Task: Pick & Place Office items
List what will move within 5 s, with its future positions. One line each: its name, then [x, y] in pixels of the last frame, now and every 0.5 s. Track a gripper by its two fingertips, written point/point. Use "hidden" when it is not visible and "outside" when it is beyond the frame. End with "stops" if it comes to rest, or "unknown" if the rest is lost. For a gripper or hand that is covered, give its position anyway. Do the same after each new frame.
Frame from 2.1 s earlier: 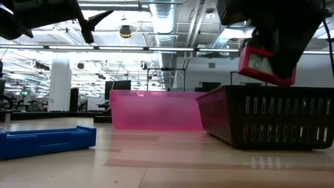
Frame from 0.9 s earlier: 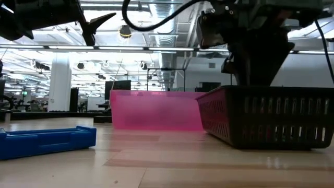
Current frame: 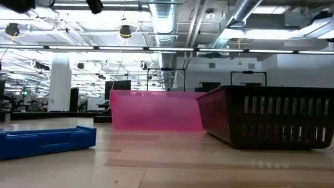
small black office item: hidden hidden hidden hidden hidden hidden hidden hidden [218, 48] [215, 86] hidden
robot's left gripper: outside [25, 28]/outside outside outside outside outside [58, 68]/[68, 50] [173, 33]/[179, 12] [223, 53]/[234, 35] [211, 77]/[221, 65] [214, 73]/[227, 57]

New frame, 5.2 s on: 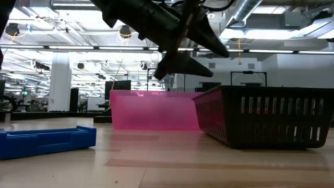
blue plastic tray: [43, 143] [43, 143] [43, 143] [43, 143] [43, 143] [44, 143] [62, 127] [116, 81] [170, 34] [213, 19] [235, 65]
robot's left gripper: [213, 73]/[227, 54] [124, 32]/[129, 1] [55, 74]/[61, 43] [74, 123]/[89, 108] [66, 132]/[82, 115] [64, 151]/[81, 140] [62, 157]/[76, 149] [93, 139]/[101, 132] [148, 71]/[156, 58] [209, 32]/[214, 23] [227, 79]/[233, 71]

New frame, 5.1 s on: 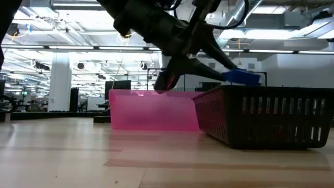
flat black rectangular case: [106, 120] [106, 120] [106, 120] [106, 120] [107, 119] [108, 118] [104, 119] [100, 119] [99, 119] [99, 119] [98, 114]
robot's left gripper: [226, 78]/[232, 69] [212, 45]/[225, 19] [92, 58]/[102, 55] [85, 105]/[103, 104] [95, 109]/[109, 108] [97, 122]/[111, 122] [100, 121]/[108, 121] [87, 105]/[92, 104] [88, 109]/[96, 107] [86, 124]/[98, 124] [87, 123]/[95, 123]

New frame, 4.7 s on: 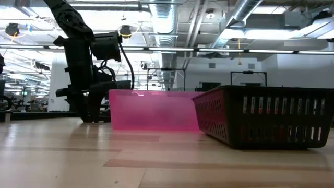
flat black rectangular case: [99, 119] [97, 111] [115, 73] [134, 35] [194, 6] [226, 29] [234, 69] [234, 70] hidden hidden hidden
robot's left gripper: [87, 124]/[95, 124] [85, 115]/[93, 114] [87, 90]/[94, 83] [124, 46]/[130, 27] [187, 15]/outside [212, 46]/[220, 27] [218, 82]/[227, 68] [217, 86]/[227, 71] [218, 64]/[229, 45] outside [131, 38]/[128, 23]

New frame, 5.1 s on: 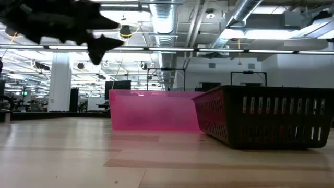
robot's left gripper: [126, 42]/[121, 27] [94, 46]/[85, 31] [85, 49]/[77, 37] [86, 72]/[79, 62] [85, 83]/[78, 75] [85, 83]/[78, 74] stops
robot's right gripper: outside outside outside outside outside outside outside/[218, 5] [261, 11]/[248, 25] [276, 25]/[263, 38] [276, 36]/[264, 47] [276, 36]/[264, 48]

